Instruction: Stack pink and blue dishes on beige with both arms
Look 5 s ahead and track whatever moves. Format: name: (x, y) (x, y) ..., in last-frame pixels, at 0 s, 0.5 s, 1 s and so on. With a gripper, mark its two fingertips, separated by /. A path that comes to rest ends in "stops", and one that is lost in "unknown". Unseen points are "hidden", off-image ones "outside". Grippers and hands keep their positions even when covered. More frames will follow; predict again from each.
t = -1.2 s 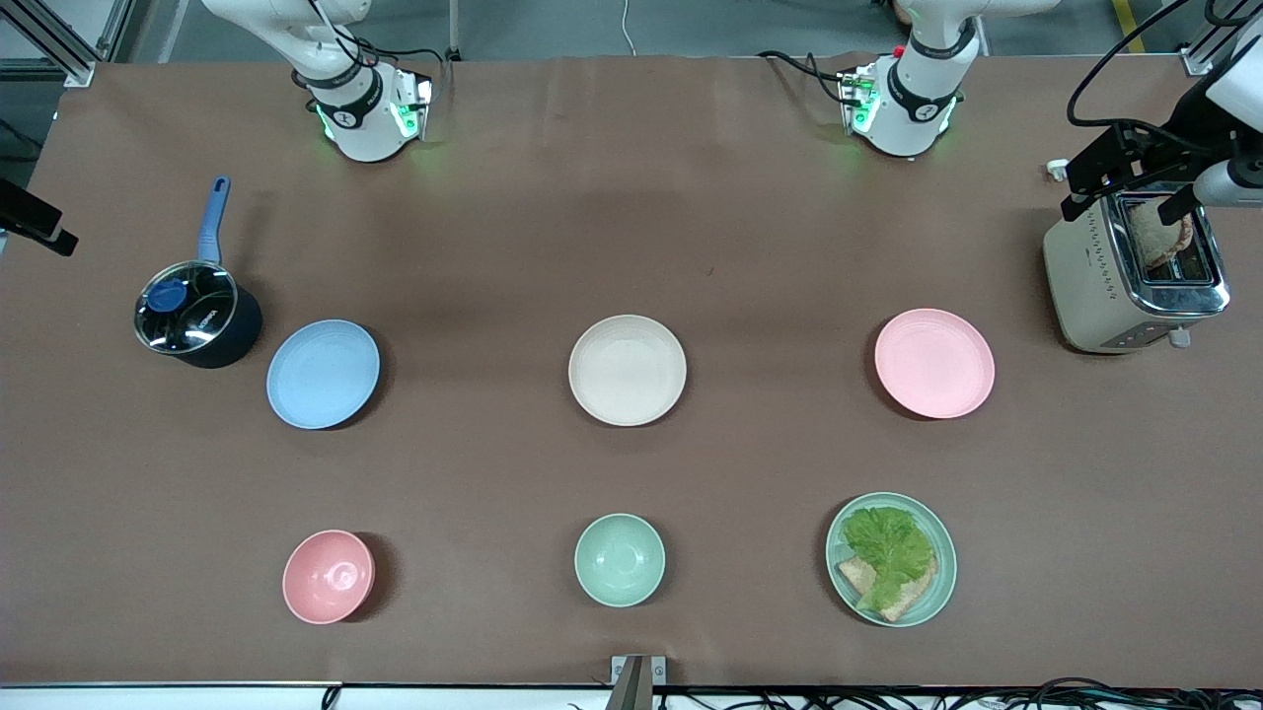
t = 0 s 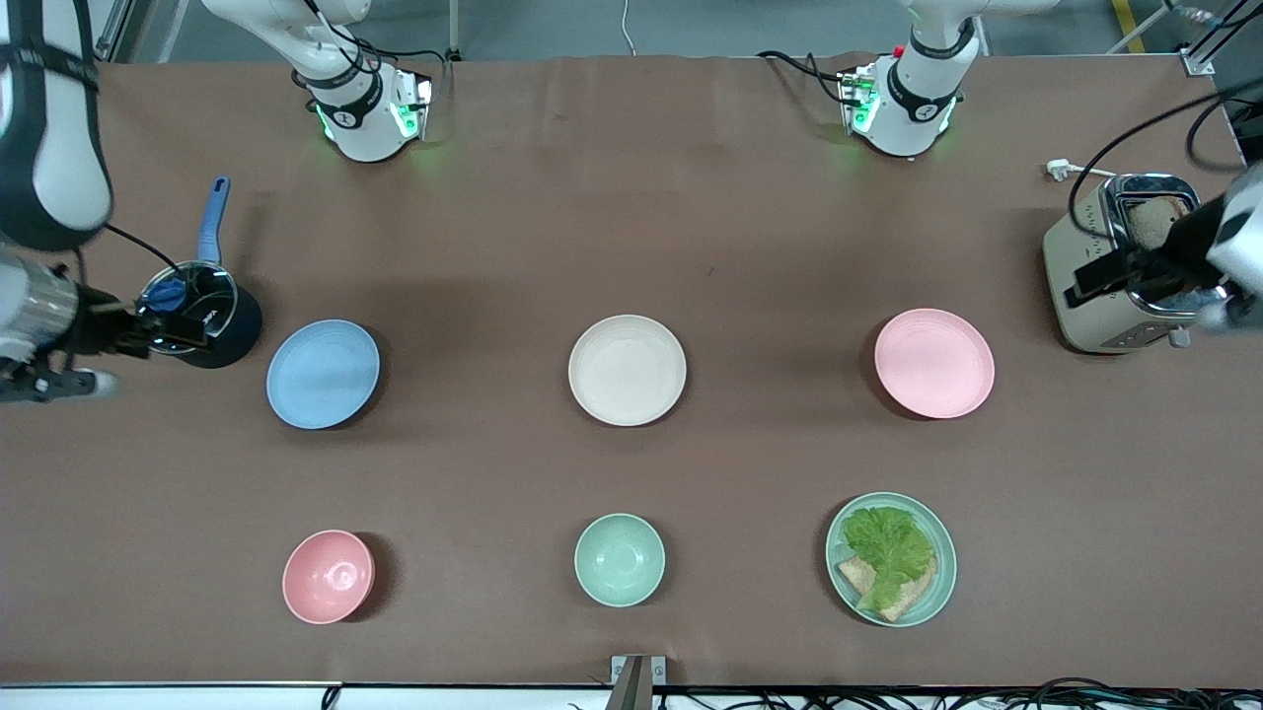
blue plate: (324, 373) (324, 373) (324, 373) (326, 373) (320, 375) (322, 379) (371, 386) (440, 393) (472, 380) (543, 355) (601, 344)
pink plate: (933, 363) (933, 363) (933, 363) (932, 363) (925, 364) (845, 356) (727, 352) (655, 362) (629, 365) stops
robot's left gripper: (1070, 301)/(1138, 298) (1017, 379)/(1067, 381) (987, 397)/(1033, 405) (966, 381)/(995, 392) (974, 385)/(977, 386) (914, 375)/(917, 376) (781, 356)/(783, 356) (701, 356)/(703, 356) (678, 361)/(693, 359) (692, 377)/(744, 368) (870, 387)/(938, 381)
robot's right gripper: (149, 351)/(209, 345) (217, 388)/(262, 377) (255, 392)/(289, 383) (274, 386)/(296, 380) (282, 381)/(285, 380) (244, 379)/(247, 379) (320, 382)/(323, 382) (381, 388)/(384, 389) (409, 376)/(411, 376) (496, 343)/(499, 343) (556, 336)/(559, 336)

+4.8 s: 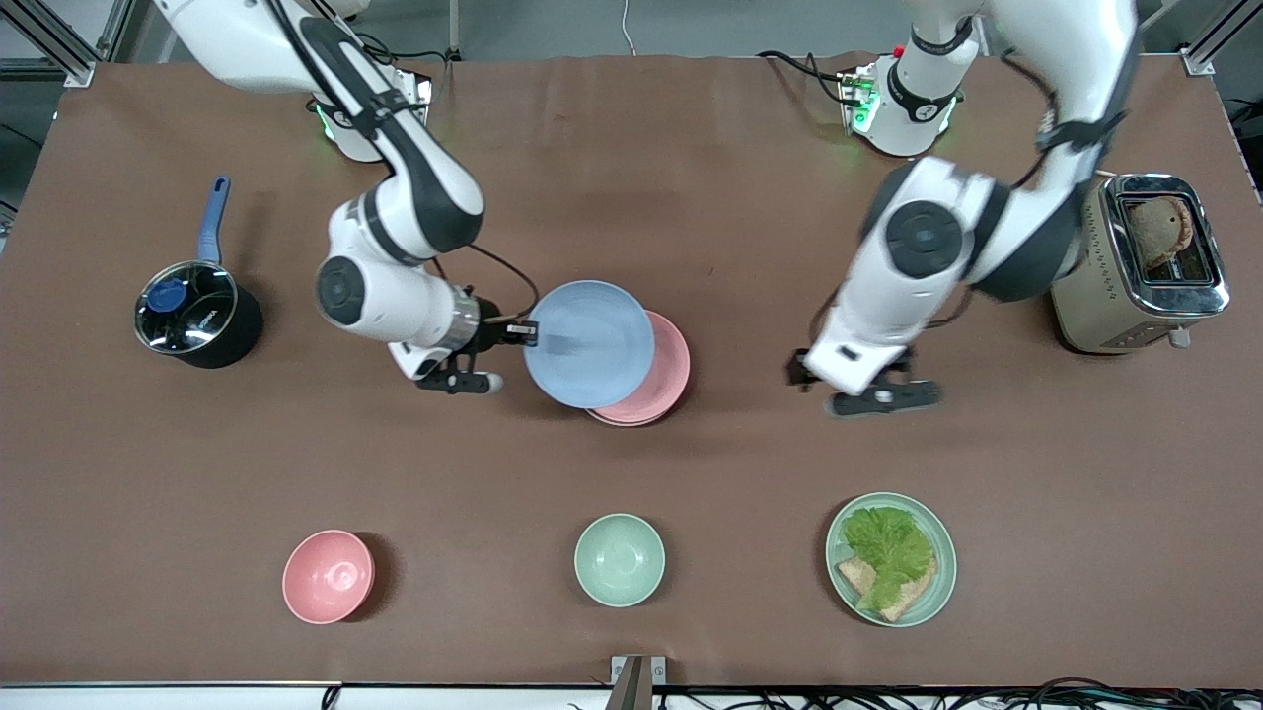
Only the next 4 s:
blue plate: (590, 345) (621, 343) (628, 357) stops
robot's left gripper: (810, 386)/(873, 378) (959, 370)/(1035, 364) (1072, 266)/(1162, 266) (1106, 211)/(1202, 212) (1097, 218)/(1190, 219) stops
robot's right gripper: (535, 340)/(538, 340) (568, 339)/(570, 339) (568, 344)/(580, 345) (485, 355)/(535, 351) (223, 319)/(291, 330) (18, 271)/(96, 286) (12, 257)/(92, 273) (13, 257)/(93, 273) (18, 248)/(97, 264)

